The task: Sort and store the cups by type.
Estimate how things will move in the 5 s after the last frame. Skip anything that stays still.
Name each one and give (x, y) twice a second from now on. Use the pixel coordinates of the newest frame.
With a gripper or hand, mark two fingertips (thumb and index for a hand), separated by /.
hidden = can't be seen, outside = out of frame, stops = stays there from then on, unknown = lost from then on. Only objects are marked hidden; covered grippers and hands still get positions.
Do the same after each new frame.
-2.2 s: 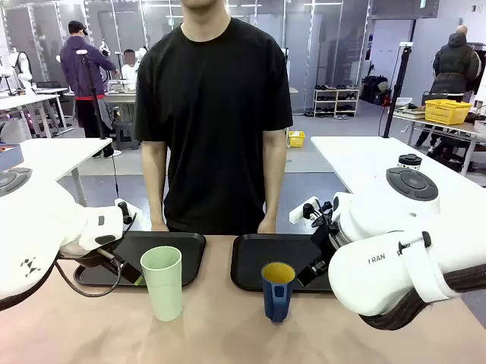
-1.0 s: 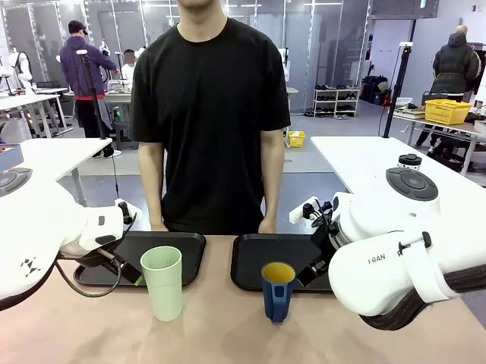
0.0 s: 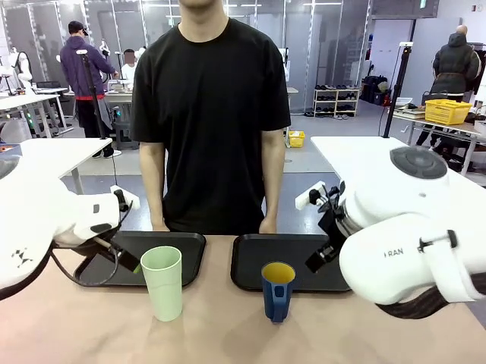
hand on the left: (169, 240)/(163, 250) (170, 240)/(164, 250) (170, 240)/(164, 250) (170, 240)/(164, 250) (170, 240)/(164, 250) (170, 240)/(164, 250) (174, 229)/(167, 238) (181, 202)/(168, 222) (182, 193)/(165, 221) (183, 197)/(164, 224) (189, 199)/(169, 224)
hand on the right: (260, 239)/(266, 250) (260, 239)/(267, 250) (260, 239)/(267, 250) (260, 239)/(267, 250) (260, 239)/(266, 250) (260, 239)/(266, 250) (260, 239)/(266, 250) (262, 236)/(269, 246) (262, 233)/(270, 241) (265, 234)/(272, 242) (271, 240)/(277, 251)
robot's left gripper: (137, 269)/(113, 253) (138, 234)/(108, 220) (140, 230)/(108, 216) (113, 226)/(82, 216) (74, 241)/(44, 234) (77, 233)/(48, 227) stops
robot's right gripper: (338, 248)/(311, 268) (341, 208)/(305, 227) (350, 205)/(311, 224) (384, 206)/(346, 220) (432, 231)/(394, 243) (429, 237)/(392, 249) stops

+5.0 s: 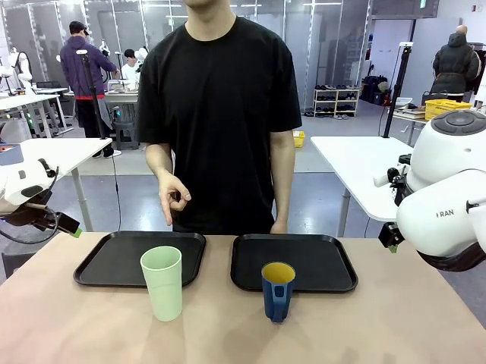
robot's left gripper: (77, 234)/(48, 226) (65, 249)/(50, 226) (49, 261)/(60, 228) (51, 269)/(64, 237) (52, 267)/(64, 235) (74, 285)/(87, 254) (82, 293)/(98, 263) (101, 289)/(118, 261) (108, 288)/(126, 262) (108, 288)/(125, 263) (117, 296)/(136, 271)

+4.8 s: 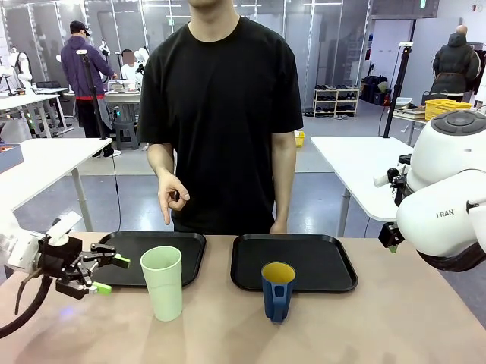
light green plastic cup: (163, 283) (163, 283) (163, 283) (164, 283) (165, 282) (167, 283) (168, 284) (170, 284) (171, 283) (159, 274) (121, 262)
hand on the left: (188, 199)/(168, 224) (189, 199)/(169, 224) (190, 199)/(170, 224) (191, 199)/(171, 224) (192, 199)/(173, 224) (193, 199)/(174, 224) (193, 199)/(174, 224) (192, 198)/(173, 224) (188, 211)/(177, 227) (174, 237)/(169, 247) (175, 239)/(171, 249)
robot's left gripper: (111, 291)/(128, 265) (122, 300)/(141, 275) (133, 299)/(150, 274) (140, 301)/(157, 276) (149, 299)/(165, 275) (155, 302)/(171, 277) (165, 305)/(182, 280) (174, 306)/(190, 283) (180, 302)/(190, 288) (164, 297)/(179, 275) (128, 286)/(144, 263)

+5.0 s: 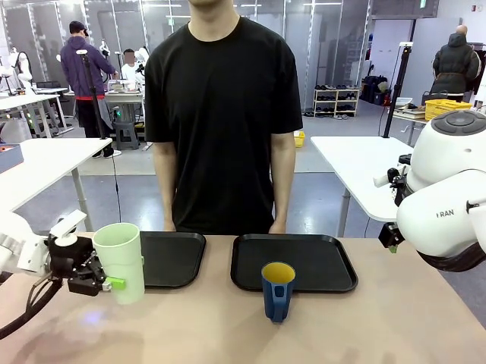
light green plastic cup: (121, 262) (119, 263) (119, 263) (119, 263) (119, 263) (118, 257) (115, 239) (120, 225) (124, 223) (125, 224) (129, 229)
hand on the left: (175, 239)/(171, 249) (175, 239)/(170, 249) (170, 196)/(163, 206) (161, 127)/(149, 135) (168, 194)/(152, 221) (171, 195)/(155, 221) (180, 194)/(163, 220) stops
hand on the right: (269, 240)/(275, 250) (268, 240)/(274, 250) (269, 240)/(275, 250) (265, 237)/(272, 248) (261, 232)/(269, 240) (259, 233)/(268, 240) (266, 235)/(273, 244) stops
robot's left gripper: (128, 286)/(144, 263) (125, 286)/(142, 263) (125, 286)/(142, 263) (125, 286)/(142, 263) (125, 286)/(142, 263) (124, 282)/(140, 260) (120, 262)/(134, 241) (126, 243)/(137, 225) (130, 241)/(141, 224) (131, 242)/(142, 225) (137, 248)/(147, 231)

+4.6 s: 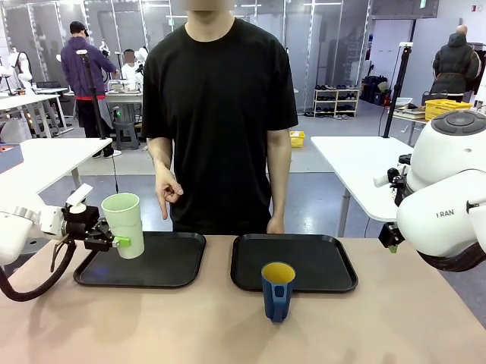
light green plastic cup: (125, 224) (130, 230) (135, 235) stops
hand on the left: (182, 193)/(165, 219) (183, 193)/(166, 219) (183, 192)/(166, 218) (183, 192)/(166, 218) (183, 195)/(168, 217) (181, 208)/(174, 213) (176, 231)/(169, 239) (175, 237)/(169, 246) (175, 237)/(169, 246) (175, 237)/(169, 246) (170, 236)/(164, 246)
hand on the right: (267, 237)/(274, 246) (267, 237)/(274, 246) (267, 237)/(274, 246) (267, 237)/(274, 246) (267, 237)/(274, 246) (268, 237)/(275, 246) (267, 237)/(274, 246) (267, 237)/(274, 246) (267, 237)/(274, 246) (266, 237)/(273, 246) (253, 139)/(263, 135)
robot's left gripper: (132, 243)/(142, 226) (137, 249)/(148, 233) (140, 252)/(150, 236) (141, 253)/(151, 237) (139, 254)/(150, 237) (136, 254)/(147, 237) (124, 255)/(135, 239) (104, 252)/(114, 236) stops

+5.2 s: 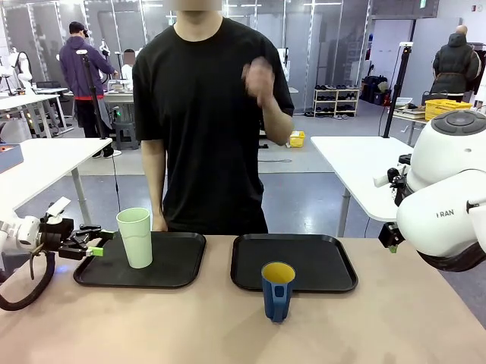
hand on the right: (244, 74)/(257, 61) (244, 198)/(265, 229) (245, 203)/(264, 235) (246, 208)/(264, 240) stops
robot's left gripper: (104, 253)/(114, 237) (104, 253)/(114, 237) (101, 254)/(111, 238) (75, 259)/(80, 239) (65, 268)/(66, 245) stops
robot's right gripper: (429, 237)/(392, 249) (429, 237)/(392, 249) (429, 237)/(392, 249) (429, 238)/(392, 249) (429, 238)/(392, 249) (428, 237)/(392, 249) (403, 228)/(385, 253) (391, 230)/(393, 262) (392, 231)/(393, 263) (363, 243)/(366, 274) (339, 243)/(341, 274)

